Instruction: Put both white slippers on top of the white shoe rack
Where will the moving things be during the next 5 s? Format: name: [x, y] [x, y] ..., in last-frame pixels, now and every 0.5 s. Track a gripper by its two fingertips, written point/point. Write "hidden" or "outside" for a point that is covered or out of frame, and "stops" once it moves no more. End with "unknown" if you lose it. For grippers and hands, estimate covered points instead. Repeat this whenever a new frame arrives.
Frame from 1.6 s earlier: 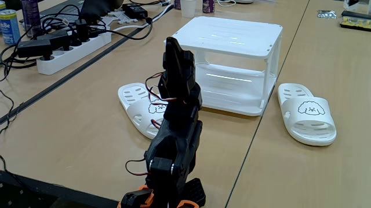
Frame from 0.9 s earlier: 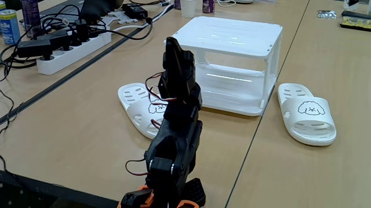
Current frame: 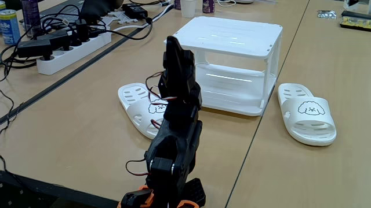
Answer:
white slipper with dog print: [149, 112] [149, 112] [149, 112] [149, 112] [149, 112] [149, 112] [149, 112] [148, 112] [142, 106] [117, 75] [104, 24]
gripper: [173, 36]/[173, 35] outside outside [192, 86]/[190, 91] [161, 98]/[160, 107] [165, 105]/[163, 118] [171, 105]/[168, 118] [168, 101]/[166, 114] [152, 99]/[151, 106] [122, 67]/[122, 69] [117, 0]/[116, 2]

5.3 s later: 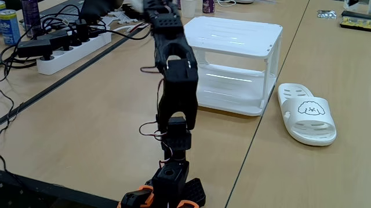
white slipper with dog print: [145, 2] [195, 8] [207, 13] [204, 18] [200, 24] [198, 26] stops
gripper: outside outside [210, 4]/[210, 5] [206, 12]/[204, 18] [194, 11]/[191, 23] [185, 11]/[182, 23] [186, 15]/[183, 26] [200, 3]/[197, 15] [312, 65]/[305, 78] [325, 109]/[318, 120] [317, 101]/[311, 112]

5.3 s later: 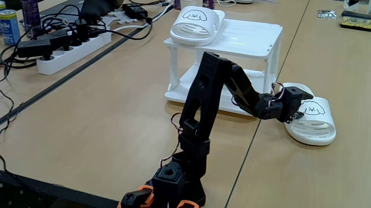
white slipper with dog print: [306, 114] [302, 112] [298, 111] [296, 110] [295, 109] [293, 108] [310, 107] [326, 106] [341, 61] [295, 17] [261, 9]
gripper: [313, 100]/[307, 111] [327, 107]/[320, 118] [301, 106]/[294, 117] [286, 99]/[280, 110] [299, 96]/[293, 107] [291, 93]/[285, 104] [289, 95]/[288, 96] [324, 96]/[323, 97] [342, 51]/[342, 52] [290, 4]/[289, 6] outside

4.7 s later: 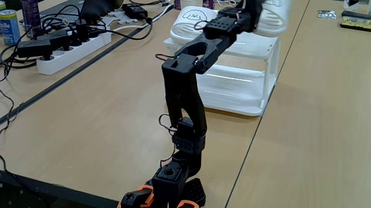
white slipper with dog print: [269, 12] [256, 8] [245, 14] [241, 22] [246, 26] [247, 28] [246, 30] [244, 30] stops
gripper: [266, 0]/[266, 2] outside [243, 4]/[243, 5] [244, 13]/[243, 14] [251, 16]/[250, 17] [252, 15]/[250, 21] [243, 14]/[239, 26] [237, 13]/[233, 25] [237, 17]/[233, 29] [232, 17]/[229, 29] [230, 31]/[230, 32]

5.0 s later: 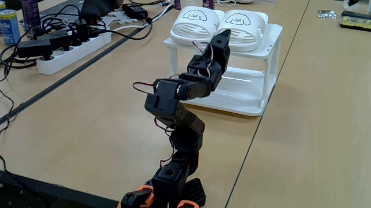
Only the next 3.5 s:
gripper: [230, 31]/[230, 32] [214, 14]/[214, 14] [190, 8]/[190, 7] [172, 37]/[172, 36] stops

